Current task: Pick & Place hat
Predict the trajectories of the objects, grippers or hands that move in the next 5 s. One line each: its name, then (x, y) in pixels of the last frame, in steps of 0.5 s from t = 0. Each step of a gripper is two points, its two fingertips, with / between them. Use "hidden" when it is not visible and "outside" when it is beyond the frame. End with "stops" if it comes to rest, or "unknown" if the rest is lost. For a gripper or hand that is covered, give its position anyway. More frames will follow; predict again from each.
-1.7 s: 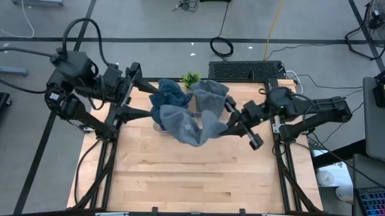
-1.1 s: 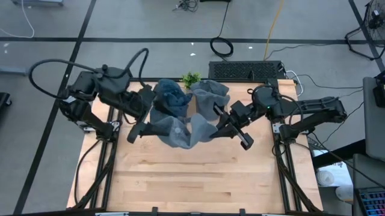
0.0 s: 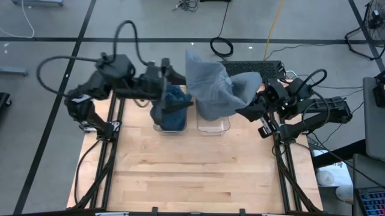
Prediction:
light grey bucket hat: (220, 88) (223, 87) (225, 86) (224, 85) (200, 95) (178, 106) (181, 114) (196, 123) (199, 123) (198, 118) (197, 113)
robot's left gripper: (193, 82)/(191, 102) (214, 93)/(208, 111) (214, 99)/(210, 108) (207, 108)/(206, 108) (176, 112)/(176, 112) (152, 120)/(152, 121) (158, 121)/(158, 121) (173, 128)/(172, 128) (177, 128)/(177, 128) (177, 120)/(177, 120) (173, 125)/(173, 125)
robot's right gripper: (236, 107)/(236, 107) (242, 106)/(242, 106) (240, 108)/(240, 108) (239, 108)/(236, 104) (239, 109)/(230, 95) (227, 94)/(223, 86) (218, 98)/(216, 93) (217, 106)/(214, 102) (209, 116)/(206, 112) (213, 129)/(207, 125) (214, 130)/(207, 124)

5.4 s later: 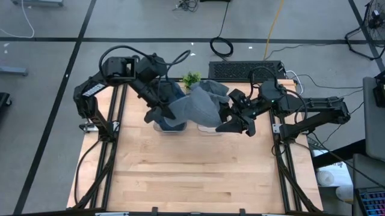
light grey bucket hat: (196, 109) (196, 111) (209, 116) (224, 111) (222, 112) (220, 111) (217, 109) (214, 108) (210, 109) (211, 111) (212, 116)
robot's left gripper: (174, 118)/(174, 118) (174, 118)/(174, 118) (169, 112)/(167, 118) (149, 86)/(144, 97) (134, 72)/(130, 83) stops
robot's right gripper: (216, 130)/(209, 123) (213, 127)/(213, 126) (227, 123)/(226, 121) (228, 106)/(228, 105) (221, 105)/(221, 103) (225, 109)/(225, 108) (225, 103)/(225, 101) (217, 101)/(216, 99) (211, 103)/(211, 102) (213, 102)/(213, 101) (212, 114)/(211, 113)

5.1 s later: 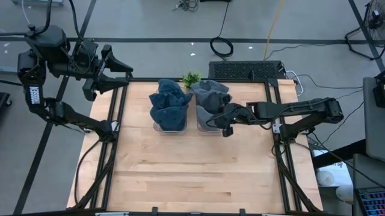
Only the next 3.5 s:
robot's left gripper: (133, 71)/(129, 83) (135, 71)/(131, 83) (134, 70)/(130, 83) (132, 65)/(129, 79) (101, 64)/(101, 78) (105, 81)/(105, 94) (107, 92)/(107, 103) (114, 100)/(115, 111)
robot's right gripper: (212, 115)/(212, 113) (211, 117)/(211, 114) (214, 116)/(214, 105) (224, 98)/(228, 86) (253, 101)/(253, 89) (256, 101)/(257, 90) (252, 104)/(254, 94) (246, 113)/(247, 104)

